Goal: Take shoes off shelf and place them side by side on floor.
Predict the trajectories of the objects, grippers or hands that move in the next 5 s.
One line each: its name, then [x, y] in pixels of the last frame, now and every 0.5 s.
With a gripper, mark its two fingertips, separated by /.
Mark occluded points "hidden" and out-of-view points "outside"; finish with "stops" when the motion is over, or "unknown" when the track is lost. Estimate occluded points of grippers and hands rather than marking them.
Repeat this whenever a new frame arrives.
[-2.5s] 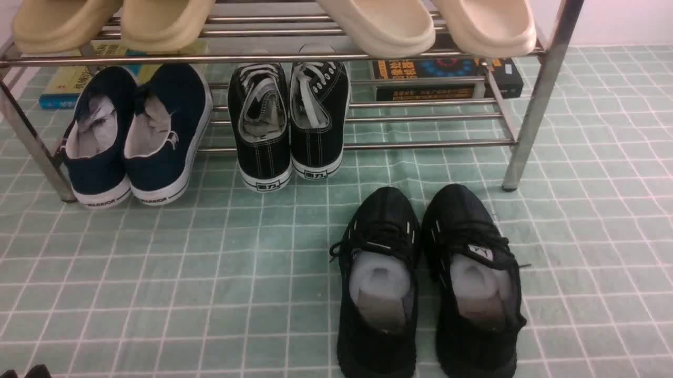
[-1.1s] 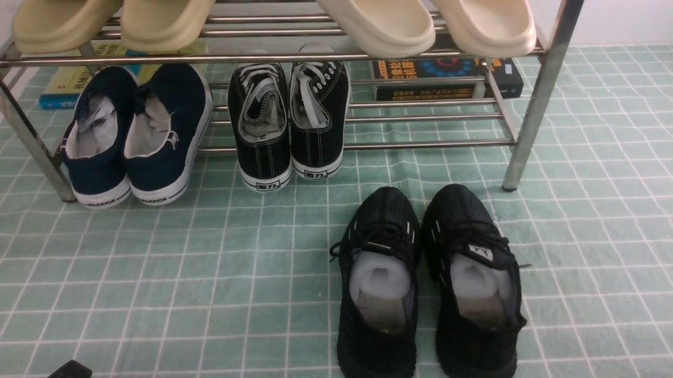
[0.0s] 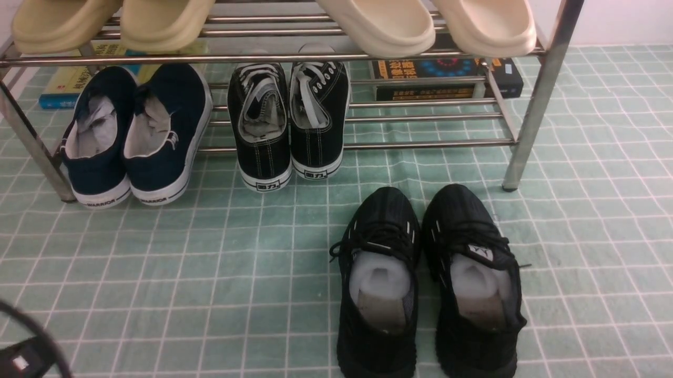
navy slip-on shoe: [101, 136] [101, 136] [101, 136] [101, 136] [101, 136] [101, 136] [100, 138] [65, 149] [46, 198] [44, 270] [55, 280]
robot's left gripper: [38, 353]/[38, 353] outside/[5, 233] [2, 153]/[35, 131] outside [24, 159]/[49, 144] [41, 171]/[76, 147] [61, 169]/[72, 160] [33, 156]/[36, 154] outside outside outside

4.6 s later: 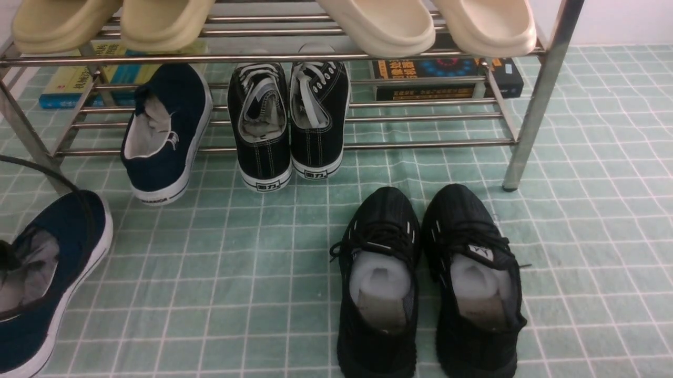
navy slip-on shoe: [44, 285] [56, 280] [67, 281] [82, 287] stops
navy slip-on shoe: [167, 132] [167, 132] [167, 132] [167, 132] [167, 132] [167, 132] [167, 132] [167, 132] [167, 132] [167, 132] [158, 147]
robot's left gripper: outside outside [14, 316]/[18, 314] [19, 319]/[28, 314] outside/[28, 297] outside [22, 229]/[36, 223] [54, 165]/[89, 143] [99, 157]/[134, 143] [100, 158]/[134, 144] [125, 160]/[127, 159]

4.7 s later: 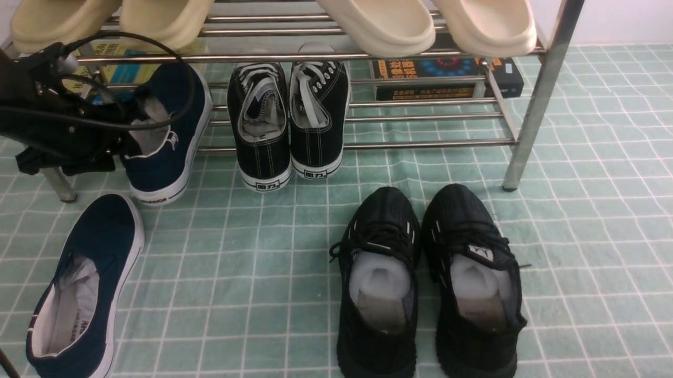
navy slip-on shoe: [167, 132] [153, 158] [116, 196] [164, 235] [158, 238] [171, 254] [175, 267] [181, 276] stops
robot's left gripper: [113, 161]/[136, 150] [108, 170]/[110, 169] [59, 202]/[63, 201] [117, 244]/[119, 243] [116, 247]/[119, 246] [127, 263]/[130, 261] [118, 268]/[134, 261] [30, 232]/[52, 228] [32, 316]/[32, 316] [64, 352]/[66, 352] [47, 363]/[50, 363]

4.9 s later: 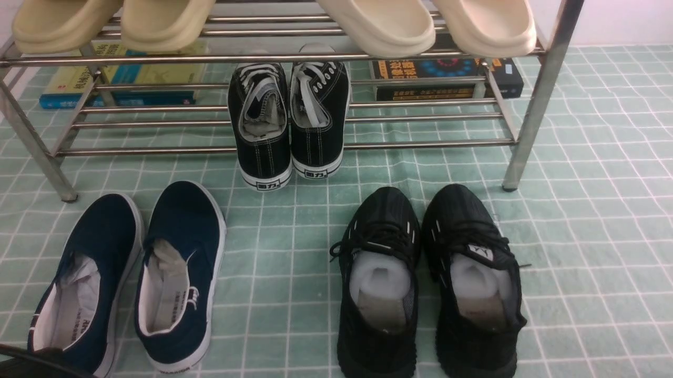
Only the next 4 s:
robot's left gripper: [48, 363]/[51, 364] [25, 329]/[30, 330] [9, 377]/[16, 376] outside outside stops

